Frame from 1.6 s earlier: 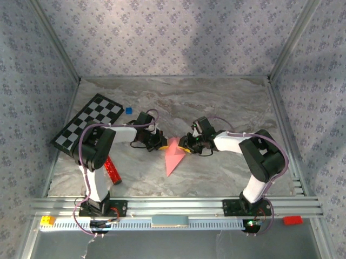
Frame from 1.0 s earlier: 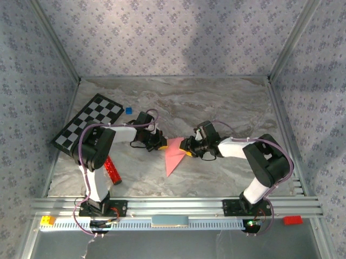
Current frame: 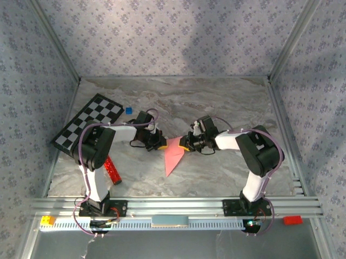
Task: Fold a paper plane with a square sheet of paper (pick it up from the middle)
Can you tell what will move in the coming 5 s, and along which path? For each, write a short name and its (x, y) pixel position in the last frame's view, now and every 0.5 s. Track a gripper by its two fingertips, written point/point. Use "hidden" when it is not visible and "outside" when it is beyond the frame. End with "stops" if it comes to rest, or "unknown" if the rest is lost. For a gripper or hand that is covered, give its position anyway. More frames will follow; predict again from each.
pink folded paper: (174, 153) (178, 149) (181, 146) stops
robot's left gripper: (167, 147)/(167, 147) (163, 144)/(167, 141) (173, 154)/(179, 157) (172, 158)/(179, 163) (172, 159)/(177, 163) (173, 158)/(176, 161) (173, 158)/(176, 161) (173, 159)/(175, 160) (174, 159)/(174, 159) (174, 160)/(175, 160) (177, 160)/(177, 160)
robot's right gripper: (179, 145)/(180, 146) (184, 144)/(184, 145) (189, 142)/(189, 142) (189, 141)/(189, 142) (189, 141)/(189, 142) (189, 142)/(189, 142) (189, 142)/(189, 142) (189, 142)/(189, 142) (190, 141)/(191, 142) (202, 138)/(206, 143) (207, 144)/(211, 147)

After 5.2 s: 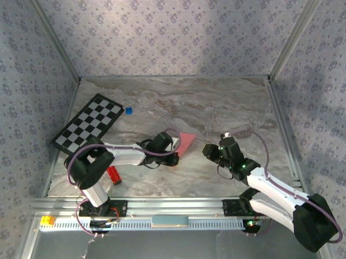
robot's right gripper: (204, 149)/(207, 150) (195, 156)/(196, 156) (190, 155)/(191, 155) (181, 152)/(182, 152) (181, 153)/(182, 153) (182, 152)/(182, 153) (182, 152)/(183, 152) (182, 152)/(183, 152) stops

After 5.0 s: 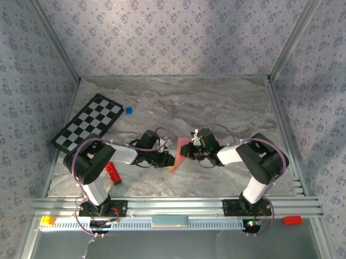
robot's left gripper: (175, 165)/(176, 165) (172, 162)/(175, 161) (173, 163)/(175, 163) (174, 164)/(174, 164) (173, 167)/(174, 166) (172, 169)/(172, 169) (171, 171)/(172, 170) (170, 165)/(172, 164) (173, 167)/(174, 167) (171, 169)/(172, 169) (180, 153)/(180, 153)

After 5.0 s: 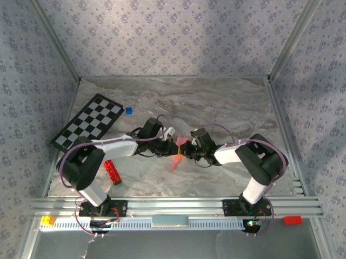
robot's left gripper: (180, 153)/(180, 153) (179, 158)/(179, 158) (177, 161)/(177, 161) (176, 162)/(176, 162) (175, 162)/(175, 162) (175, 162)/(175, 162) (170, 152)/(170, 152) (173, 153)/(173, 153) (179, 154)/(179, 154) stops
robot's right gripper: (179, 151)/(179, 151) (179, 151)/(179, 151) (180, 151)/(181, 151) (185, 147)/(185, 147) (180, 150)/(180, 150) (186, 143)/(186, 144) (183, 145)/(184, 145) (181, 146)/(181, 146) (182, 147)/(182, 147) (183, 146)/(183, 147) (184, 146)/(184, 146)

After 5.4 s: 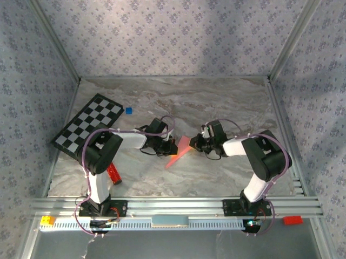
robot's left gripper: (177, 155)/(177, 155) (177, 155)/(177, 155) (177, 155)/(177, 155) (177, 155)/(177, 155) (176, 155)/(176, 155) (177, 154)/(177, 154) (176, 162)/(176, 162) (170, 169)/(170, 169) (166, 173)/(166, 173) (159, 166)/(159, 166) (167, 153)/(168, 153)
robot's right gripper: (190, 144)/(190, 144) (198, 138)/(198, 138) (185, 142)/(185, 142) (180, 145)/(181, 145) (180, 146)/(180, 146) (180, 146)/(180, 146) (180, 146)/(180, 146) (179, 148)/(180, 148) (180, 148)/(180, 148) (180, 145)/(180, 145) (190, 142)/(191, 143)

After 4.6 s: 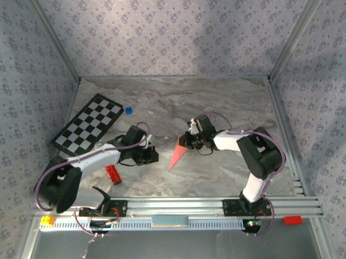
robot's left gripper: (159, 161)/(159, 161) (168, 152)/(170, 152) (172, 154)/(174, 153) (174, 154)/(178, 153) (176, 155)/(179, 154) (179, 157)/(181, 157) (181, 159)/(181, 158) (176, 152)/(176, 152) (172, 152)/(172, 152) stops
robot's right gripper: (179, 143)/(179, 144) (194, 146)/(195, 146) (194, 150)/(195, 151) (192, 153)/(193, 154) (188, 154)/(190, 155) (187, 153)/(188, 154) (186, 152)/(187, 153) (186, 147)/(190, 149) (179, 143)/(184, 146) (178, 147)/(180, 148) (178, 148)/(178, 148)

